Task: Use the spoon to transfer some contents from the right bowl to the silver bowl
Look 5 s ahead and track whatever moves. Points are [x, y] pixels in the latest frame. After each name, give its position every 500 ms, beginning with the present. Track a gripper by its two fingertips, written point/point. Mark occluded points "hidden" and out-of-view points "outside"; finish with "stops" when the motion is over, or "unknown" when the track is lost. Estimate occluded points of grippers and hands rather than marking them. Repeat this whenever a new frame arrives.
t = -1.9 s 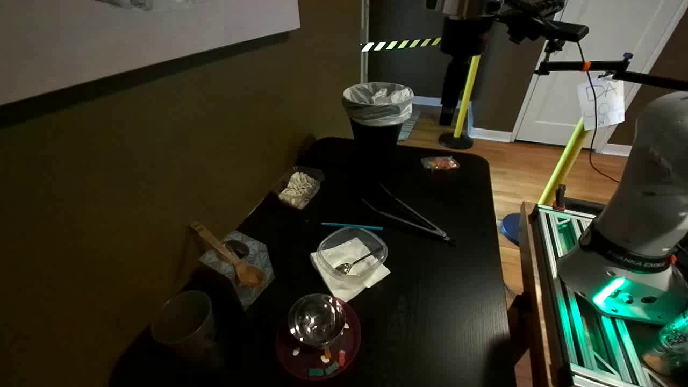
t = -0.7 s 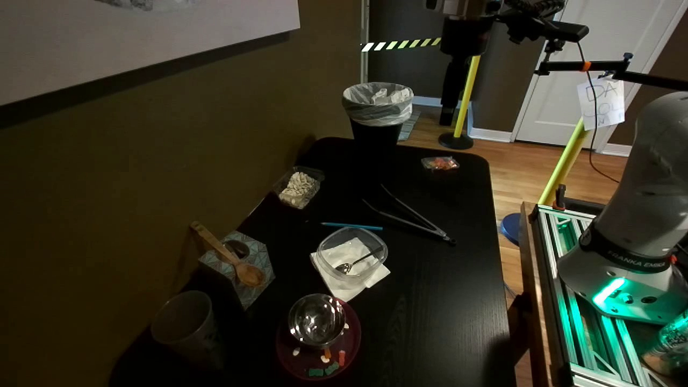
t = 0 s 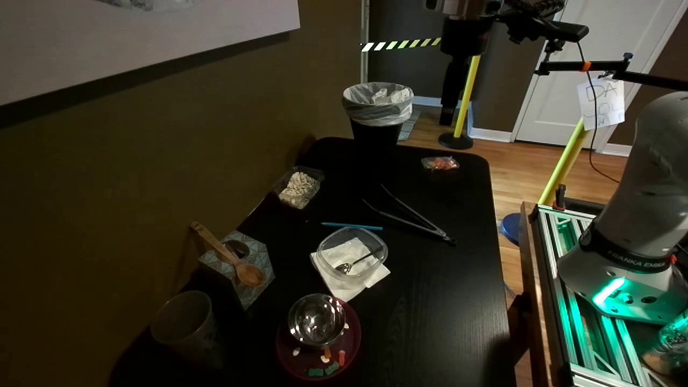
gripper: [450, 107]/[445, 124] [450, 107]/[445, 124] [450, 107]/[445, 124] [450, 107]/[445, 124] [450, 107]/[445, 124] [437, 114]/[426, 131] [407, 162]/[401, 185] [401, 176]/[402, 199] [388, 200]/[399, 224] [369, 224]/[377, 251] [346, 224]/[352, 250]

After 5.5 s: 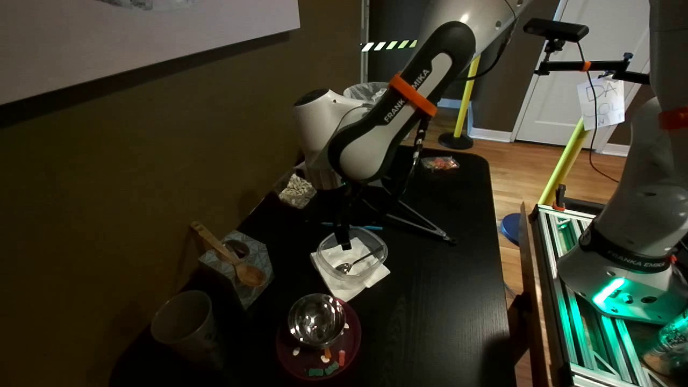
metal spoon: [356, 261] [356, 261] [356, 261] [356, 261] [356, 261] [354, 259] [353, 257] [343, 238] [334, 218] [325, 199] [325, 182]
clear plastic bowl: [351, 254] [351, 254] [351, 254] [351, 254] [351, 254] [352, 255] [353, 256] [346, 257] [339, 259] [332, 260] [332, 260]
blue straw: [351, 226] [351, 226] [351, 226] [351, 226] [351, 226] [355, 226] [360, 227] [360, 222] [360, 217] stops
gripper: [346, 229]/[348, 247] [350, 228]/[351, 247] [353, 230]/[354, 252] [358, 237]/[359, 258] [358, 239]/[359, 257] [366, 242]/[366, 257] [370, 254]/[371, 256] [365, 253]/[366, 254] [347, 231]/[347, 232] [342, 206]/[341, 207] [339, 202]/[338, 202]

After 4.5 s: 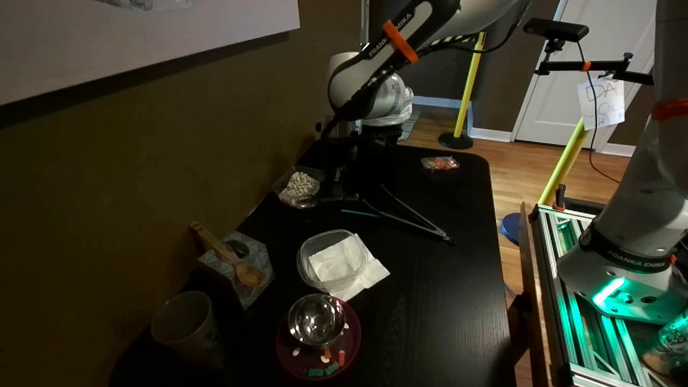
metal spoon: [325, 200] [325, 183] [325, 167] [335, 131] [342, 123] [342, 126] [341, 144] [352, 148] [342, 153] [334, 159] [325, 166]
gripper: [341, 207]/[341, 207] [339, 203]/[338, 203] [340, 181]/[340, 181] [348, 138]/[348, 138] [352, 131]/[352, 131] [351, 133]/[351, 133] [352, 149]/[351, 149] [367, 151]/[366, 152] [351, 153]/[350, 153] [348, 162]/[348, 163] [341, 161]/[341, 161]

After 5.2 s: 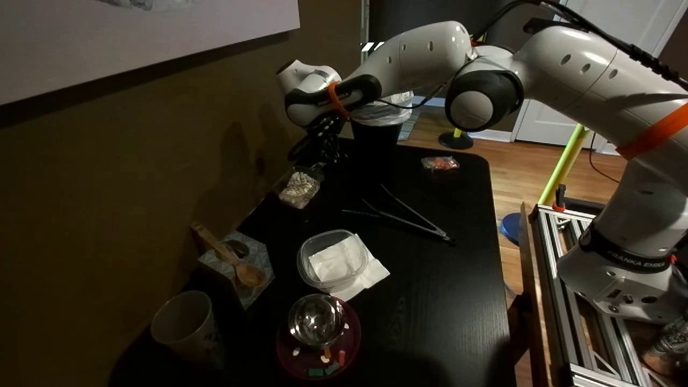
metal spoon: [321, 169] [324, 173] [327, 178] [335, 179] [343, 174] [341, 171] [342, 169] [342, 170] [342, 170] [345, 178] [350, 182]
plastic container of seeds: [299, 188] [302, 188] [306, 188] [315, 190] [326, 192] [328, 192] stops
gripper: [340, 164]/[340, 164] [335, 167]/[335, 168] [339, 172]/[339, 173] [354, 175]/[354, 176] [370, 168]/[371, 169] [354, 159]/[354, 160] [363, 163]/[363, 163] [363, 163]/[364, 163] [358, 162]/[358, 162] [364, 168]/[364, 169] [368, 174]/[368, 175]

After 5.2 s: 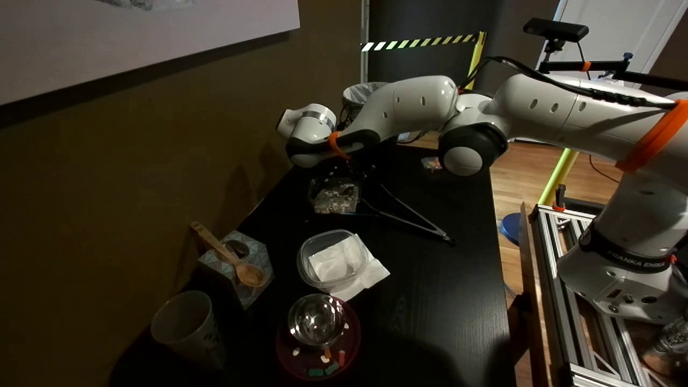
metal spoon: [353, 183] [355, 187] [358, 191] [361, 195] [365, 200] [370, 202] [372, 204] [374, 208] [379, 211] [379, 207] [375, 204]
plastic container of seeds: [334, 196] [338, 200] [341, 204] [343, 207] [345, 211] [347, 214] [348, 216] [348, 221] stops
blue straw: [361, 215] [362, 219] [364, 223] [366, 226] [371, 230] [377, 232] [379, 233] [382, 237] stops
gripper: [371, 177]/[371, 178] [375, 183]/[375, 183] [376, 186]/[376, 186] [378, 192]/[378, 192] [382, 196]/[382, 197] [389, 197]/[390, 197] [391, 199]/[391, 199] [394, 201]/[394, 201] [397, 204]/[397, 204] [396, 203]/[396, 202] [393, 196]/[393, 196]

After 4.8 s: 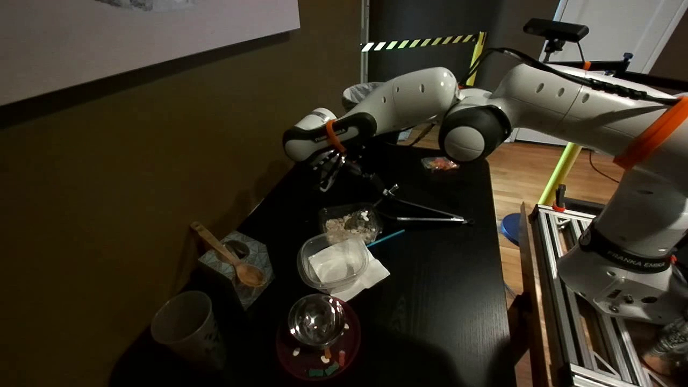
metal spoon: [377, 203] [370, 204] [363, 205] [356, 217] [358, 220] [345, 251] [335, 269] [335, 274] [328, 285] [326, 287] [331, 281]
gripper: [394, 199]/[394, 198] [390, 195]/[391, 195] [380, 201]/[381, 201] [372, 213]/[372, 212] [374, 216]/[375, 216] [366, 249]/[367, 249] [356, 268]/[356, 268] [355, 270]/[356, 270] [349, 283]/[349, 283] [336, 287]/[337, 287] [342, 288]/[343, 288]

